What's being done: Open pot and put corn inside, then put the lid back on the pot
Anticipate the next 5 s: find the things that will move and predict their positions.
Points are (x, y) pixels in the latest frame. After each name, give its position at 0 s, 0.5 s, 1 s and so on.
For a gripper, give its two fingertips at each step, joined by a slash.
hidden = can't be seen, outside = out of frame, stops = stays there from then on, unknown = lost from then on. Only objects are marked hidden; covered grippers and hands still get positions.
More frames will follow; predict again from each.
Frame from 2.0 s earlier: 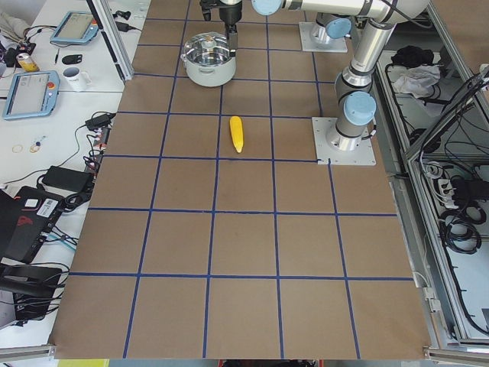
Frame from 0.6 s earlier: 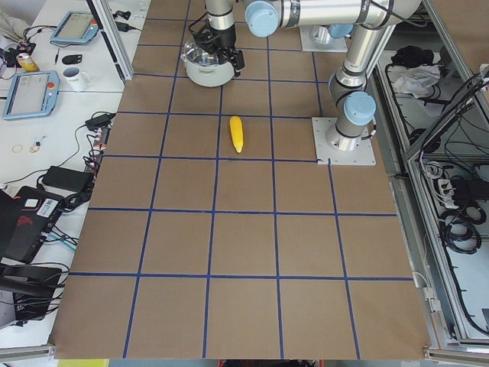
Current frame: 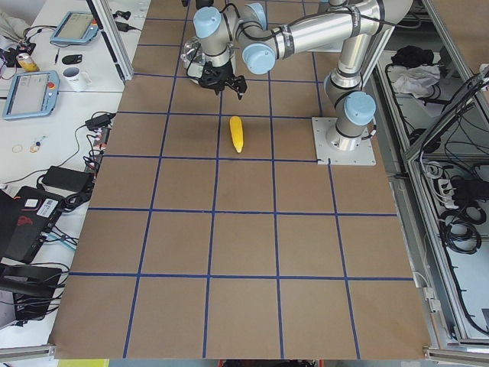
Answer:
yellow corn cob: (237, 134) (237, 134) (237, 134) (237, 134) (237, 134) (237, 134) (237, 134) (238, 133) (235, 128) (220, 106) (211, 83)
glass pot lid: (208, 48) (208, 48) (208, 48) (208, 48) (208, 48) (208, 45) (208, 34) (219, 18) (235, 1) hidden hidden
robot's left gripper: (240, 98)/(219, 94) (244, 108)/(223, 110) (243, 120)/(223, 123) (243, 127)/(224, 130) (244, 129)/(226, 133) (247, 132)/(228, 136) (248, 132)/(231, 137) (245, 135)/(237, 138) (242, 133)/(236, 135) (227, 112)/(221, 113) (211, 80)/(204, 80)
robot's right gripper: (203, 39)/(205, 27) (205, 45)/(208, 33) (206, 45)/(208, 34) (205, 45)/(208, 35) (205, 45)/(207, 37) (205, 45)/(207, 39) (204, 36)/(205, 30) (213, 4)/outside outside outside outside

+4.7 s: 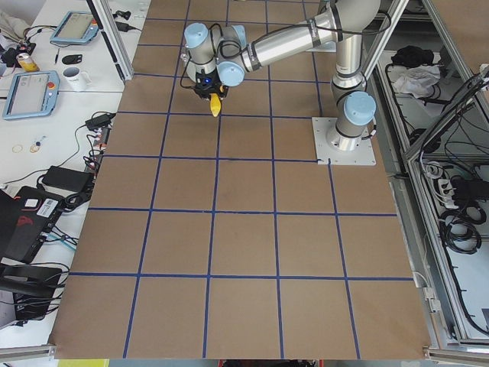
yellow corn cob: (215, 99) (209, 76) (203, 53) (202, 49) (203, 49) (204, 52) (204, 56) stops
robot's left gripper: (220, 103)/(214, 103) (210, 71)/(203, 70) (207, 54)/(201, 53) (205, 52)/(199, 51) (207, 53)/(200, 53) (207, 54)/(201, 54) (214, 51)/(197, 51) (215, 35)/(196, 30) (212, 39)/(192, 27) (205, 52)/(195, 35) (207, 64)/(207, 50)
robot's right gripper: outside outside outside outside outside outside outside outside outside (207, 26)/(207, 20) (202, 37)/(203, 31)

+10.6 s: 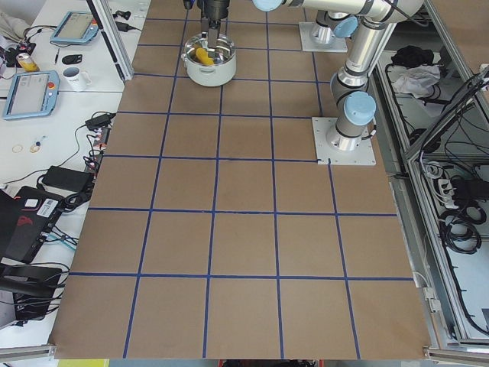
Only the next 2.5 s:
robot's right gripper: (204, 38)/(205, 26) (210, 5)/outside outside stops

